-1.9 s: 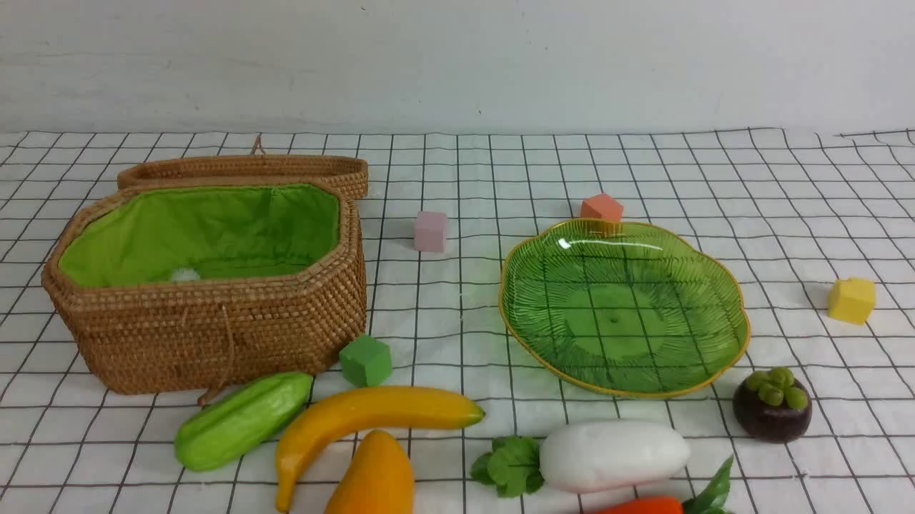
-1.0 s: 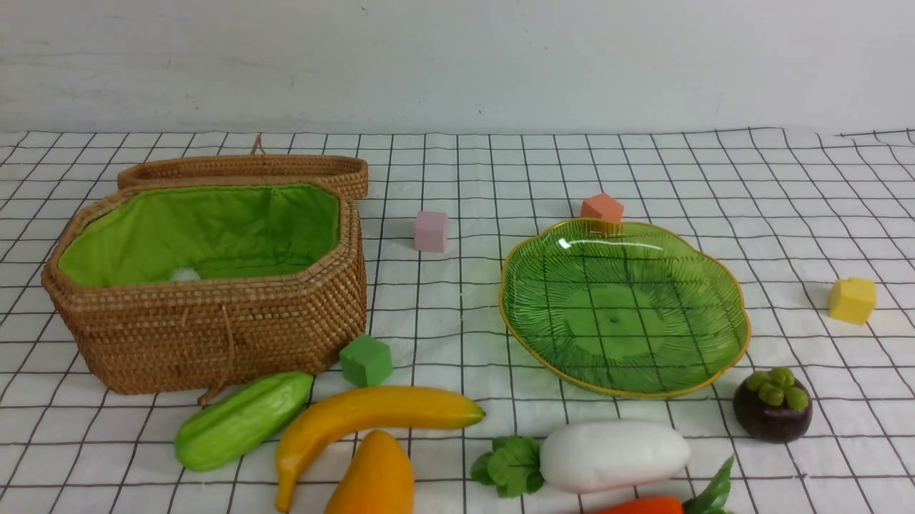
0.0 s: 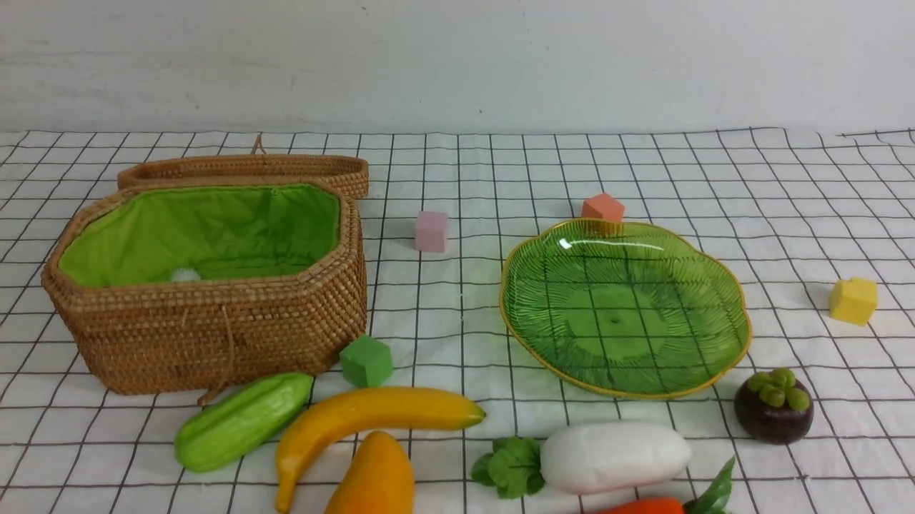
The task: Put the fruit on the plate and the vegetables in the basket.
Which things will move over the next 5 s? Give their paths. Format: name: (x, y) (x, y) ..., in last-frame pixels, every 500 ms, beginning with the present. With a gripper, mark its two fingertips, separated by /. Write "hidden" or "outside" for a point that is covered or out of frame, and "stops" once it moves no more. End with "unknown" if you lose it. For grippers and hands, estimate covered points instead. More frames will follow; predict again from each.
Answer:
dark purple mangosteen: (772, 407) (772, 407) (772, 407) (772, 407) (766, 322) (695, 276) (649, 304) (650, 316) stops
orange carrot with leaves: (650, 507) (650, 507) (650, 507) (650, 507) (650, 507) (650, 507) (650, 507) (650, 507) (658, 510) (507, 352) (305, 182)
robot's right gripper: outside outside (848, 319)/(904, 334) (742, 403)/(813, 416) (757, 401)/(818, 406) (647, 262)/(700, 265) (622, 309)/(680, 315) outside/(658, 466) outside/(636, 500) outside/(589, 471) (243, 133)/(279, 112)

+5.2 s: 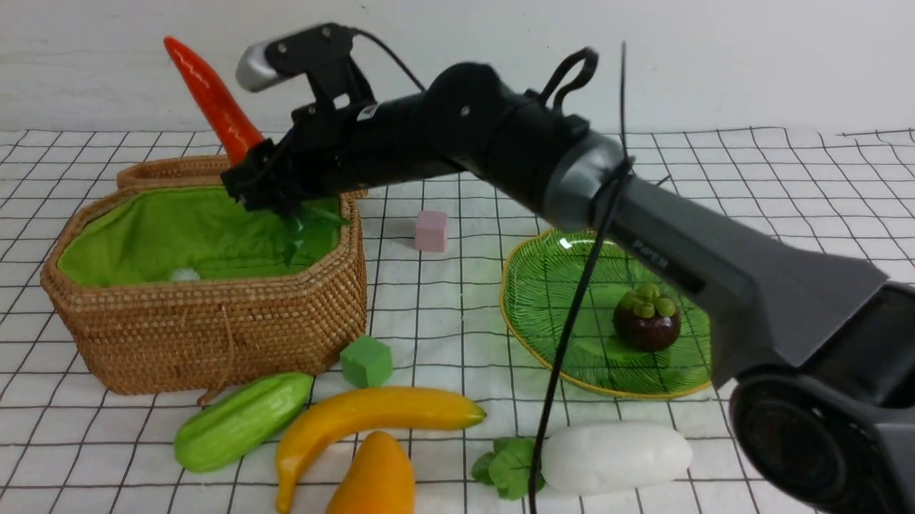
orange carrot with leaves: (240, 140) (200, 287) stops
white radish with leaves: (589, 458) (589, 458) (589, 458) (592, 462) (546, 401) (284, 119) (207, 183) hidden hidden hidden hidden
robot's right gripper: (231, 182)/(265, 162) (223, 205)/(272, 160) (530, 314)/(544, 239) (594, 472)/(586, 401) (602, 502)/(594, 440) (226, 70)/(275, 22) (189, 201)/(234, 154) (265, 157)/(284, 93) outside outside outside

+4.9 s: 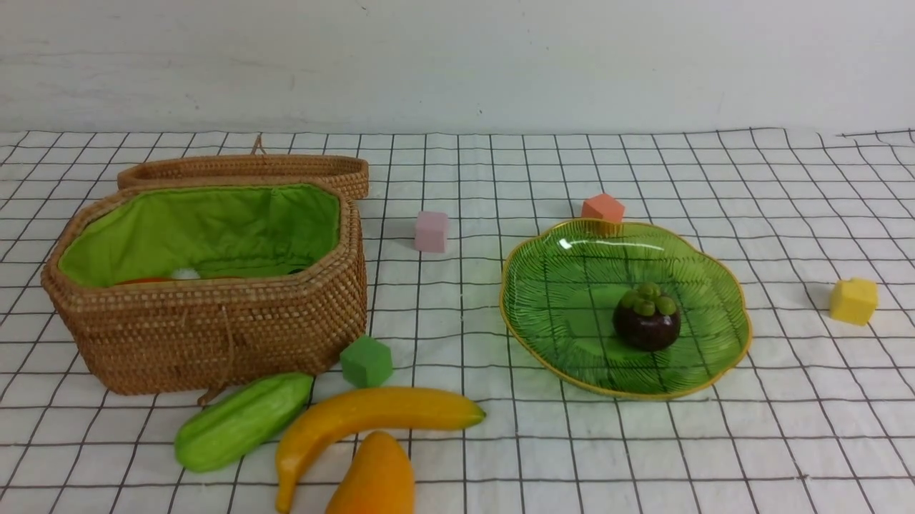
orange mango: (372, 484) (372, 484) (372, 484) (372, 484) (372, 484) (372, 484) (372, 484) (370, 482) (367, 478) (499, 276) (558, 289)
robot's left gripper: outside outside outside outside outside outside (157, 280)/(195, 275) (305, 484)/(391, 499) (348, 481)/(419, 490) (498, 247)/(562, 245) (532, 271)/(599, 269)

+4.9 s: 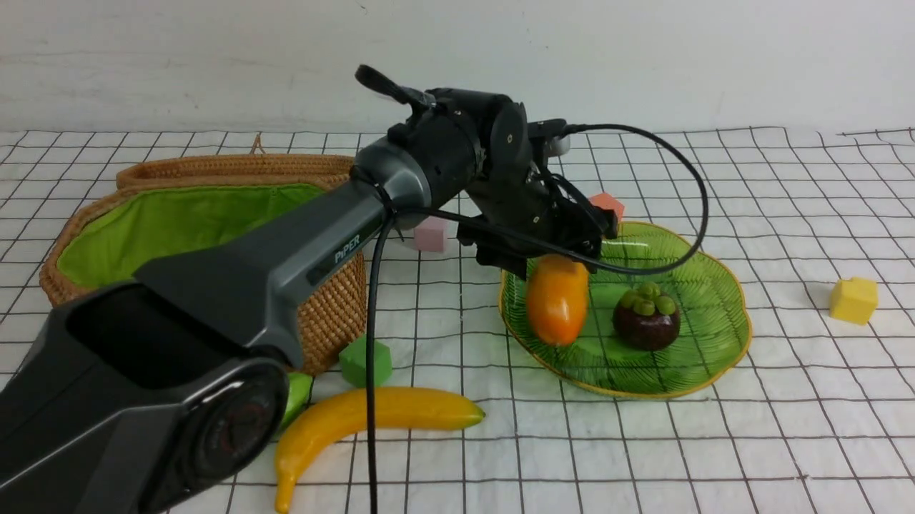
orange mango: (558, 294) (560, 270) (562, 271) (563, 271) (563, 271) (562, 271) (558, 270) (555, 267) (559, 268) stops
yellow banana: (365, 420) (365, 420) (365, 422) (365, 428) (389, 430) (608, 274) (629, 340) (633, 371) stops
robot's left gripper: (534, 268)/(599, 265) (460, 202)/(524, 222) (402, 360)/(402, 409) (426, 405)/(424, 449) (425, 421)/(429, 451) (578, 215)/(611, 201) (600, 273)/(645, 255) (546, 148)/(620, 143) (197, 252)/(269, 269) (213, 392)/(270, 419) (227, 416)/(277, 442)

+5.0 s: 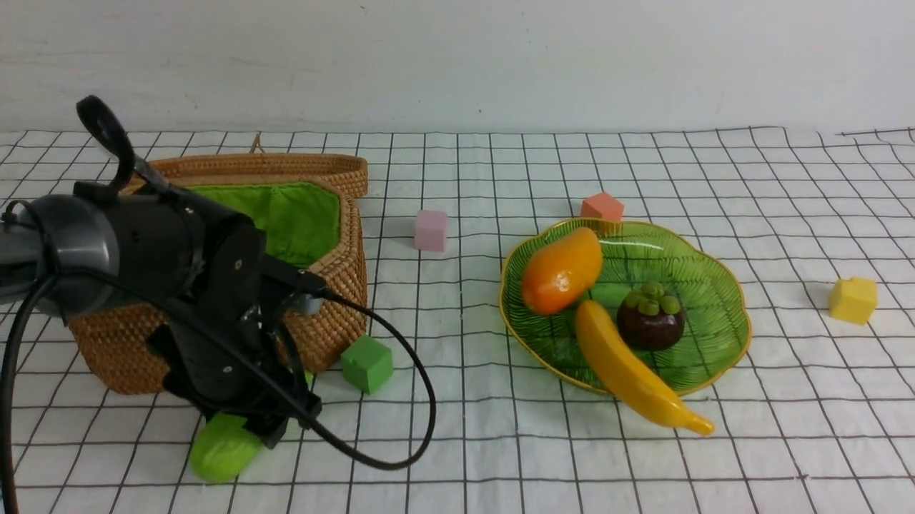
green cucumber: (247, 425) (182, 251) (156, 188) (185, 252) (196, 254) stops
robot's left gripper: (227, 416)/(277, 442) (198, 354)/(244, 378) (144, 142)/(193, 173) (135, 214)/(214, 249) outside outside outside outside outside stops

